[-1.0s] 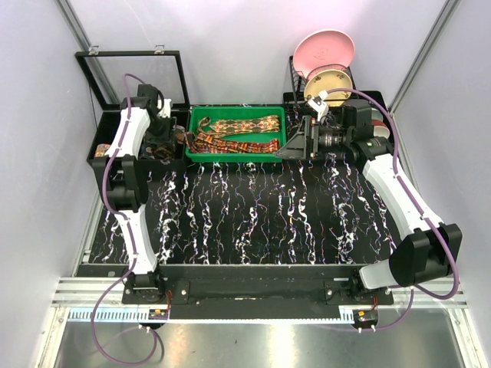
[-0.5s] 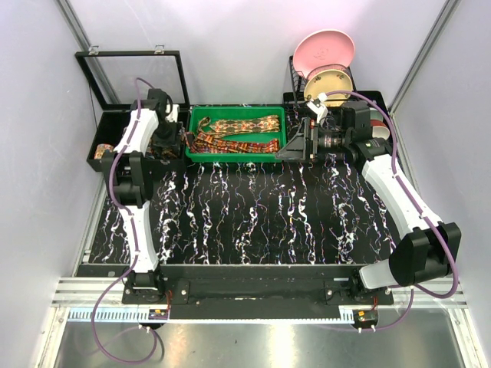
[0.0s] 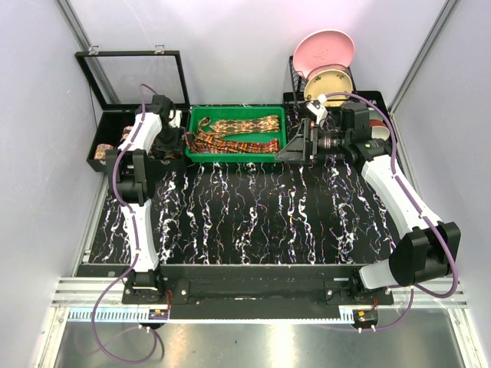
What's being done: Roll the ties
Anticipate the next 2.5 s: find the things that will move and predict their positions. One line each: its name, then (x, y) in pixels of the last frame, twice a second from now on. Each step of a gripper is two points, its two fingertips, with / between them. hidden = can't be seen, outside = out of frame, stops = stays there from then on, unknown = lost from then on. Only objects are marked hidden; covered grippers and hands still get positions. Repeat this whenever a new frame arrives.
left gripper: (176, 149)/(164, 150) (176, 149)/(162, 150) (175, 149)/(160, 150) (175, 141)/(160, 145) (176, 114)/(173, 135) (161, 103)/(157, 133)
right gripper: (275, 157)/(282, 153) (275, 157)/(282, 153) (275, 157)/(282, 153) (275, 157)/(282, 153) (281, 157)/(287, 153) (308, 153)/(313, 149)

